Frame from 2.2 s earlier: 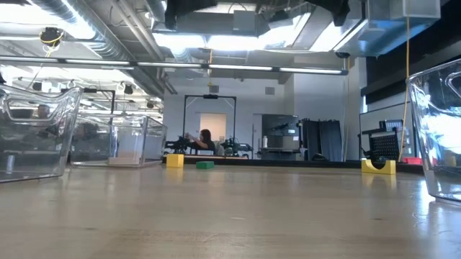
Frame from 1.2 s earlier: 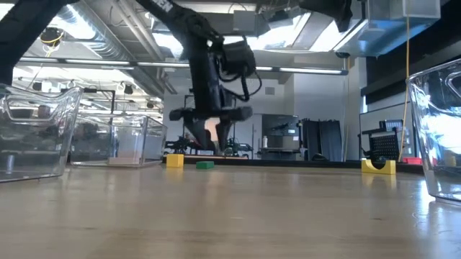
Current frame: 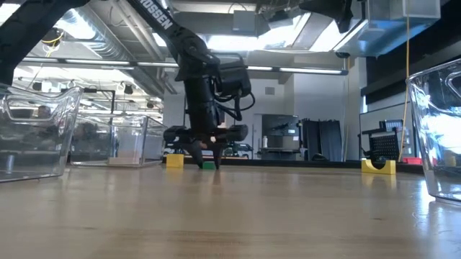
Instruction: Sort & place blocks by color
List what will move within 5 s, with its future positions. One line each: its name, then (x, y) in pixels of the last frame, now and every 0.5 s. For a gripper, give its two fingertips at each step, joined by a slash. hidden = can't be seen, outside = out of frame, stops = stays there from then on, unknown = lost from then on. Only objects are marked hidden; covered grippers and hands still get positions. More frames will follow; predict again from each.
green block: (207, 165) (219, 149) hidden hidden hidden hidden (271, 6) hidden hidden hidden hidden
robot's left gripper: (197, 173)/(211, 174) (211, 151)/(218, 151) (229, 62)/(233, 56) (231, 3)/outside outside outside (235, 1)/outside outside (198, 0)/outside stops
robot's right gripper: outside/(299, 8) outside/(300, 10) outside/(299, 18) outside/(274, 17) outside outside outside outside outside outside outside

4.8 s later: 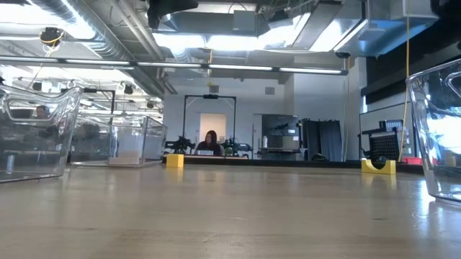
robot's left gripper: (198, 5)/outside outside outside outside outside outside outside outside outside outside (193, 42)/(199, 30)
robot's right gripper: outside outside outside outside outside outside outside/(443, 29) outside/(324, 9) outside stops

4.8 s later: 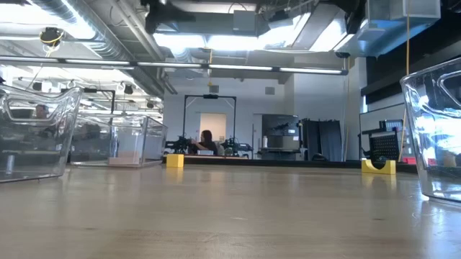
yellow cube block: (175, 160) (175, 160) (175, 160) (175, 160) (175, 160) (188, 123) (210, 62) (226, 11) (221, 3) (131, 4) hidden
robot's left gripper: (196, 18)/(200, 0) (186, 92)/(188, 88) (180, 146)/(178, 146) (181, 152)/(176, 153) (174, 162)/(168, 164) (178, 160)/(175, 161) (223, 96)/(226, 92) (229, 7)/outside (225, 1)/outside (179, 10)/outside outside
robot's right gripper: outside outside outside outside outside outside outside/(312, 17) stops

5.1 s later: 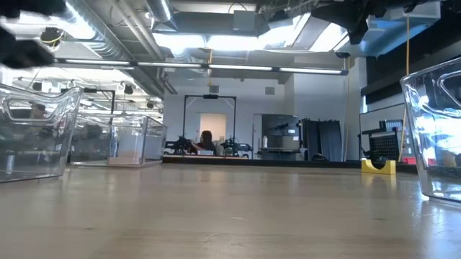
robot's left gripper: outside outside outside outside (183, 7)/outside outside stops
robot's right gripper: outside/(312, 14) outside/(312, 15) outside/(312, 15) outside/(312, 15) outside/(312, 15) outside/(312, 14) outside/(312, 15) (358, 114)/(372, 116) (385, 152)/(404, 151) (381, 156)/(400, 157) (388, 164)/(407, 166)

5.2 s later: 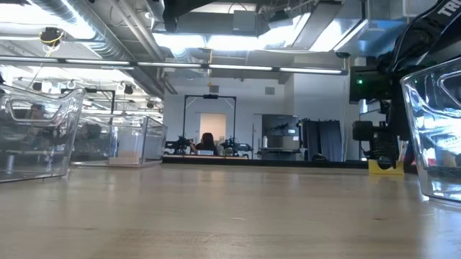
yellow arch block: (386, 168) (365, 152) (306, 70) (275, 47) (250, 40) (248, 33) (249, 32) (235, 34) (211, 25) (200, 0) hidden
robot's left gripper: outside outside (216, 9)/outside (214, 17)/(220, 6) (234, 26)/(245, 19) (241, 33)/(251, 26) (244, 33)/(252, 30) (242, 37)/(246, 35) (193, 31)/(196, 26) outside outside
robot's right gripper: (393, 165)/(404, 166) (381, 151)/(383, 151) (308, 66)/(308, 68) (285, 59)/(286, 61) (260, 51)/(261, 54) (257, 43)/(258, 46) (258, 43)/(259, 46) (259, 41)/(262, 51) (309, 58)/(319, 73) outside/(313, 19) outside/(309, 4)

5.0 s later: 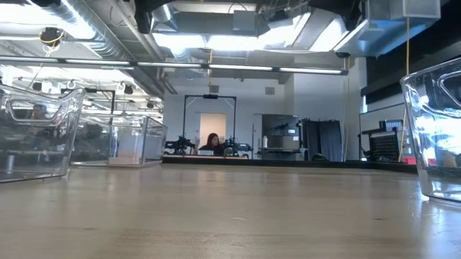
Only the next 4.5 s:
yellow arch block: hidden (5, 27) (4, 82) (4, 112) (2, 150) (1, 171) stops
robot's left gripper: outside outside outside outside outside outside (32, 49)/(13, 22) outside outside outside
robot's right gripper: outside/(309, 4) outside/(311, 13) outside/(311, 15) outside/(312, 15) outside/(312, 15) outside/(312, 15) outside/(311, 14) outside/(309, 7) stops

